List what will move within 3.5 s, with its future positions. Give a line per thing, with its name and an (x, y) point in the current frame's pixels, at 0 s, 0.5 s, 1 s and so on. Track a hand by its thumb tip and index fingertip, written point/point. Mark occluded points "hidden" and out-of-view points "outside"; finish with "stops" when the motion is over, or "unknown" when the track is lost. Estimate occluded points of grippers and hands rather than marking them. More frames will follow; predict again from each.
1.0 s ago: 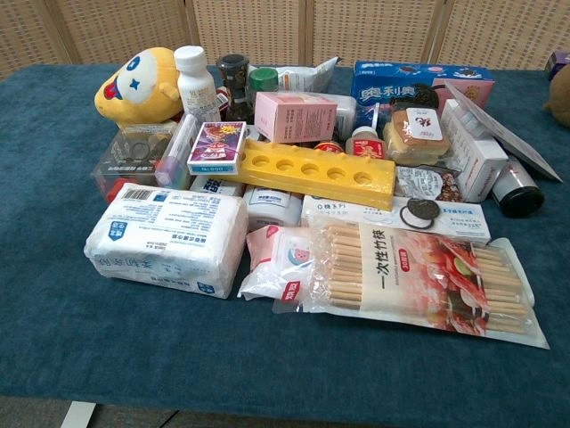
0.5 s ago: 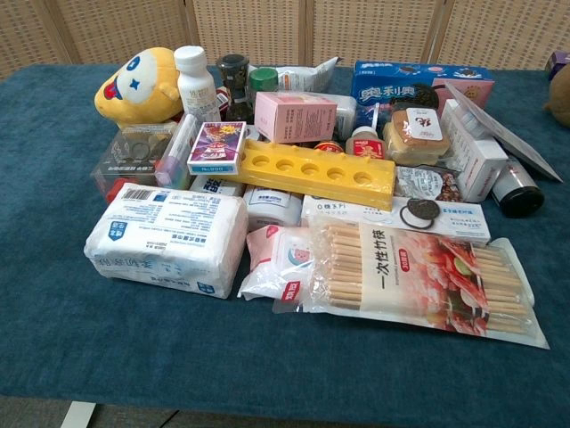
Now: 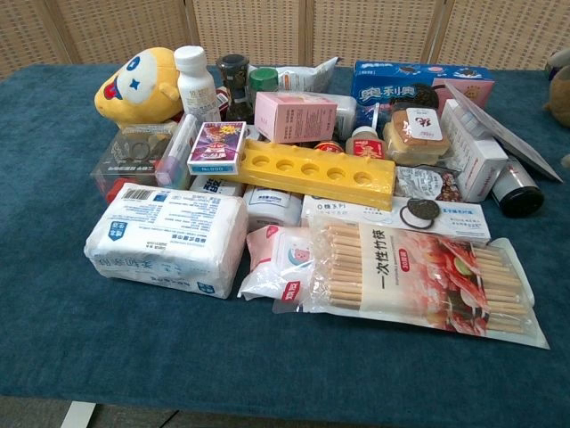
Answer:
flat pale pink blister pack: (499, 131) (499, 131) (499, 131) (499, 131) (511, 119) (541, 90) (561, 38) hidden
long white carton: (471, 151) (471, 151) (471, 151) (471, 151) (474, 154) (483, 163) stops
five-fingered robot hand: (563, 161)/(547, 68) (493, 140)/(482, 61) (465, 116)/(457, 58) (456, 113)/(450, 68) (467, 116)/(466, 78) (487, 99)/(499, 70) (501, 48)/(517, 18) outside

